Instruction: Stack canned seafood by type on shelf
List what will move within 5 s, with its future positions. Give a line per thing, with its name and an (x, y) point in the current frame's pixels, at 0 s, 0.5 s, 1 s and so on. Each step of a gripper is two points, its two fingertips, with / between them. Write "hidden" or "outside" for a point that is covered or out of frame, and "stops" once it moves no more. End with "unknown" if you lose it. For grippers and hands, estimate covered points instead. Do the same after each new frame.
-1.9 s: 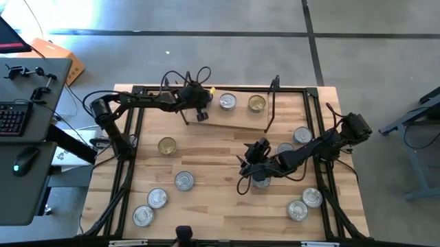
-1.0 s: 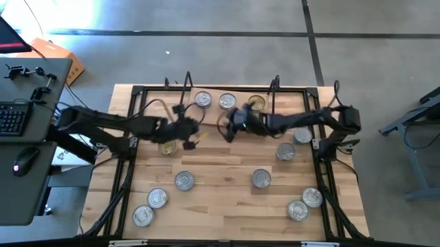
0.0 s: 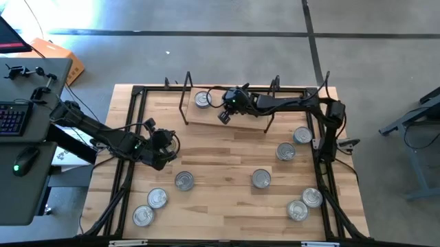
robot's left gripper: (175, 131)/(175, 131) (175, 135)/(175, 135) (175, 132)/(175, 132) (175, 132)/(175, 132) (175, 133)/(175, 134) (177, 130)/(178, 131) (169, 117)/(176, 123) (177, 115)/(182, 124) (178, 110)/(182, 119) (185, 110)/(188, 119) (188, 115)/(190, 124)
robot's right gripper: (223, 105)/(223, 105) (220, 112)/(221, 112) (227, 103)/(227, 103) (223, 107)/(223, 107) (216, 133)/(216, 133) (256, 151)/(256, 150) (266, 143)/(277, 136) (270, 144)/(278, 136) (274, 138)/(280, 130) (269, 125)/(275, 118) (262, 124)/(267, 117)

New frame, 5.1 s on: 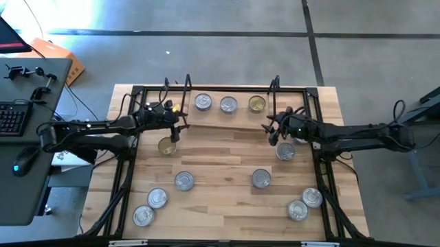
wooden shelf with black frame: (229, 108) (229, 108) (226, 106) (224, 105) (223, 104) stops
silver can: (228, 105) (228, 105) (226, 103) (223, 102) stops
gold can: (256, 104) (256, 104) (254, 101) (251, 99) stops
robot's left gripper: (188, 116)/(190, 125) (185, 119)/(188, 128) (182, 120)/(186, 128) (181, 117)/(185, 126) (180, 112)/(183, 119) (181, 111)/(184, 118) (178, 110)/(182, 119) (174, 106)/(180, 116) (168, 100)/(175, 110) (171, 90)/(176, 97) (173, 88)/(176, 91)
robot's right gripper: (261, 124)/(266, 117) (257, 121)/(262, 114) (252, 118)/(257, 112) (252, 114)/(259, 107) (253, 116)/(259, 108) (255, 118)/(262, 110) (258, 120)/(265, 112) (273, 123)/(282, 116) (277, 122)/(285, 117) (262, 103)/(265, 100) (258, 94)/(260, 92)

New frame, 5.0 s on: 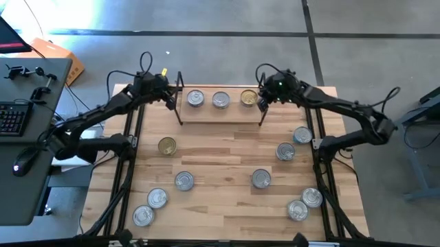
silver can with blue label: (184, 181) (184, 181) (184, 181) (184, 181) (184, 181) (186, 181) (190, 180) (194, 179) (189, 160) (186, 145) (194, 150)
robot's left gripper: (173, 88)/(176, 91) (177, 86)/(180, 90) (177, 93)/(179, 97) (190, 149)/(190, 149) (184, 165)/(184, 165) (178, 165)/(179, 170) (179, 177)/(178, 185) (191, 182)/(189, 189) (189, 160)/(188, 165) (194, 151)/(194, 156) (198, 154)/(198, 154)
robot's right gripper: (258, 94)/(260, 92) (260, 92)/(261, 91) (237, 113)/(238, 111) (249, 177)/(249, 174) (247, 179)/(247, 177) (225, 172)/(225, 170) (213, 179)/(212, 170) (221, 175)/(221, 165) (214, 175)/(215, 166) (209, 177)/(210, 168) (211, 178)/(212, 168)

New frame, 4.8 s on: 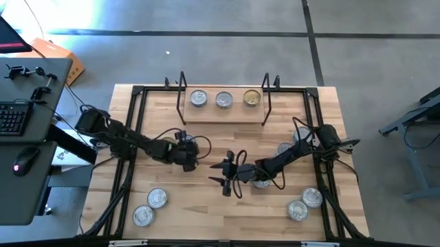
silver can with blue label: (187, 144) (202, 155) (206, 157) (207, 158) (207, 158) (209, 158) (210, 158) (211, 158) stops
robot's left gripper: (194, 147)/(194, 151) (206, 164)/(206, 164) (208, 163)/(208, 163) (210, 162)/(210, 162) (207, 158)/(207, 162) (214, 151)/(213, 163) (214, 155)/(213, 163) (215, 150)/(214, 162) (214, 151)/(213, 162) (211, 156)/(210, 161) (213, 156)/(213, 162)
robot's right gripper: (209, 177)/(210, 168) (218, 174)/(219, 164) (217, 164)/(216, 154) (212, 160)/(211, 152) (212, 160)/(212, 154) (215, 165)/(215, 160) (216, 164)/(216, 158) (215, 162)/(216, 156) (215, 164)/(215, 159) (222, 166)/(223, 159) (225, 170)/(226, 163)

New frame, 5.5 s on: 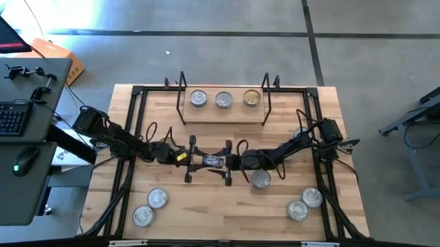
silver can with blue label: (212, 161) (211, 163) (212, 163) (212, 163) (203, 158) (203, 114) (200, 97) (199, 99) (198, 99) (197, 98) (199, 107)
robot's left gripper: (213, 158)/(213, 165) (212, 160)/(211, 167) (212, 153)/(210, 166) (217, 156)/(215, 166) (208, 152)/(207, 157) (205, 110)/(206, 115) (203, 92)/(204, 97) (201, 91)/(201, 96) (201, 89)/(201, 98) (200, 88)/(201, 98) (202, 94)/(202, 98)
robot's right gripper: (208, 171)/(208, 158) (210, 169)/(210, 163) (211, 166)/(212, 161) (212, 166)/(212, 160) (218, 164)/(220, 154) (219, 168)/(222, 159) stops

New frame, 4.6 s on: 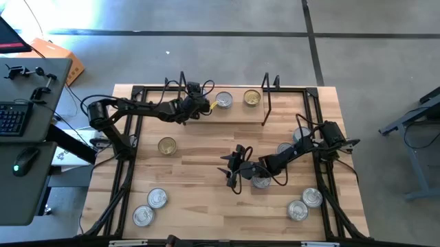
silver can with blue label: (197, 98) (199, 110) (201, 126) (197, 117) (197, 115) (197, 113) stops
robot's left gripper: (200, 88)/(200, 98) (204, 95)/(203, 99) (203, 122)/(203, 127) (201, 115)/(201, 122) (199, 110)/(200, 121) (197, 109)/(198, 121) (195, 107)/(198, 119) (207, 113)/(210, 126) (210, 123)/(211, 132) (195, 148)/(197, 154) (188, 147)/(191, 153)
robot's right gripper: (218, 168)/(220, 159) (218, 168)/(220, 159) (218, 168)/(221, 159) (218, 168)/(221, 159) (218, 168)/(221, 159) (218, 168)/(221, 159) (218, 168)/(221, 159) (219, 165)/(223, 156) (231, 155)/(234, 146) (218, 122)/(219, 120) (222, 103)/(222, 103)

